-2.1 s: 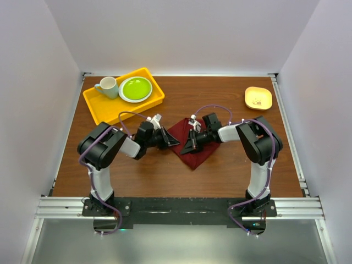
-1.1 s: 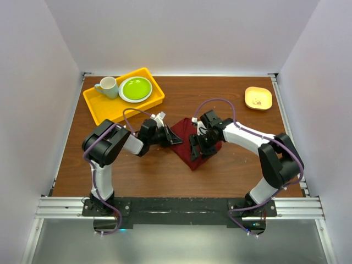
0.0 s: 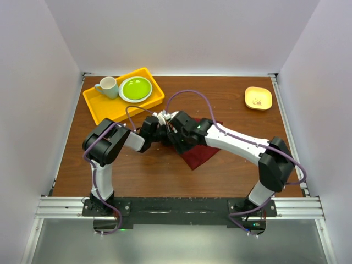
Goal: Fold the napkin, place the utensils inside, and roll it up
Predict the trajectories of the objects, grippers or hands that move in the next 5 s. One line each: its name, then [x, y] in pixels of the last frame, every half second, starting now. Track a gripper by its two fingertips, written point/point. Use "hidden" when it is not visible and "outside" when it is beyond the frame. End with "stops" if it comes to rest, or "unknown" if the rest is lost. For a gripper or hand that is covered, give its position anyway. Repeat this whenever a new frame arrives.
dark red napkin: [196, 141] [196, 141] [196, 141] [193, 140] [187, 142] [188, 146] stops
robot's left gripper: [182, 141]/[182, 141] [182, 141]/[182, 141] [182, 142]/[182, 142] [175, 141]/[176, 140] [158, 125]/[164, 123] [170, 141]/[170, 141] [175, 144]/[175, 144] stops
robot's right gripper: [179, 150]/[188, 145] [178, 154]/[184, 149] [180, 158]/[188, 151] [180, 155]/[181, 154] [173, 156]/[173, 156] [177, 159]/[177, 160] [178, 160]/[178, 160] [177, 157]/[184, 156] [167, 158]/[177, 152] [167, 157]/[176, 151] [172, 155]/[176, 152]

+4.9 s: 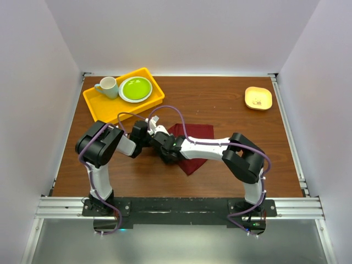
robot's left gripper: [175, 147]/[175, 147] [171, 145]/[172, 145] [160, 122]/[162, 121] [171, 137]/[173, 137] [176, 144]/[176, 144] stops
robot's right gripper: [168, 157]/[176, 151] [174, 153]/[174, 153] [171, 153]/[172, 153] [176, 156]/[176, 157] [177, 157]/[177, 157] [180, 153]/[185, 154] [182, 161]/[192, 157] [187, 172]/[197, 167] [191, 173]/[200, 169] [173, 157]/[185, 150] [176, 159]/[182, 154]

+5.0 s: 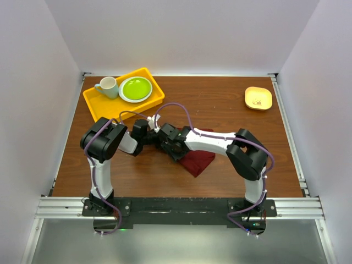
robot's left gripper: [177, 144]/[177, 144] [172, 142]/[173, 141] [167, 130]/[168, 130] [179, 140]/[179, 140] [181, 139]/[181, 139] [181, 139]/[181, 139] [181, 140]/[181, 140] [178, 140]/[179, 140] [169, 131]/[171, 130] [179, 142]/[180, 141] [181, 141]/[181, 141]

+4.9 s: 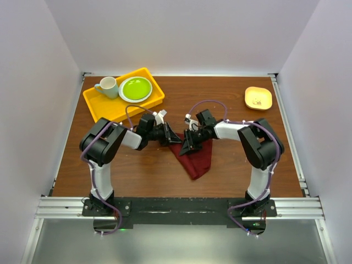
dark red napkin: [193, 153] [193, 153] [193, 153] [193, 153] [191, 153] [187, 156] [184, 158] [184, 157] [184, 157] [182, 158] [178, 159]
robot's left gripper: [181, 141]/[181, 141] [181, 141]/[181, 141] [181, 141]/[181, 141] [180, 142]/[180, 142] [177, 141]/[178, 140] [171, 136]/[173, 135] [176, 142]/[176, 141] [177, 144]/[177, 144] [176, 145]/[176, 145] [175, 143]/[177, 142] [176, 137]/[177, 136]
robot's right gripper: [180, 155]/[182, 155] [179, 161]/[190, 156] [174, 160]/[184, 152] [177, 157]/[186, 150] [180, 156]/[183, 154] [172, 159]/[174, 159] [174, 160]/[175, 160] [171, 164]/[181, 161] [172, 163]/[183, 156] [179, 165]/[180, 164] [176, 165]/[177, 165]

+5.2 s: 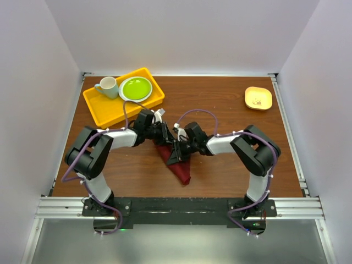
dark red napkin: [175, 160] [178, 160] [180, 160] [181, 160] [181, 159] [182, 160] [184, 162] stops
robot's left gripper: [177, 143]/[178, 142] [173, 148]/[173, 148] [171, 149]/[171, 149] [172, 147]/[172, 147] [172, 147]/[172, 147] [170, 130]/[171, 130] [177, 147]/[177, 147] stops
robot's right gripper: [168, 165]/[170, 165] [169, 166]/[171, 166] [172, 163]/[181, 162] [171, 159]/[182, 153] [177, 162]/[180, 159] [178, 162]/[179, 162] [178, 162]/[180, 162] [182, 163]/[190, 161] [189, 172]/[198, 170] [195, 179]/[201, 178] [183, 161]/[195, 156]

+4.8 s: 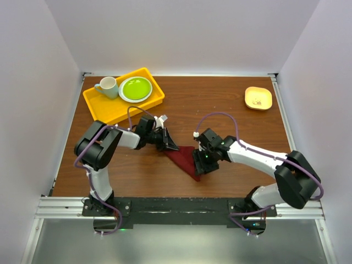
robot's left gripper: [178, 149]/[178, 149] [178, 149]/[178, 149] [178, 148]/[178, 148] [177, 148]/[177, 148] [173, 143]/[175, 142] [164, 119]/[166, 118] [176, 138]/[176, 138] [177, 139]/[177, 139] stops
robot's right gripper: [195, 175]/[204, 173] [175, 162]/[186, 153] [177, 164]/[184, 155] [175, 165]/[182, 156] [177, 162]/[180, 159] [175, 160]/[177, 159] [179, 160]/[180, 161] [180, 158]/[184, 159] [185, 172]/[191, 171] [183, 168]/[194, 163] [172, 162]/[183, 155]

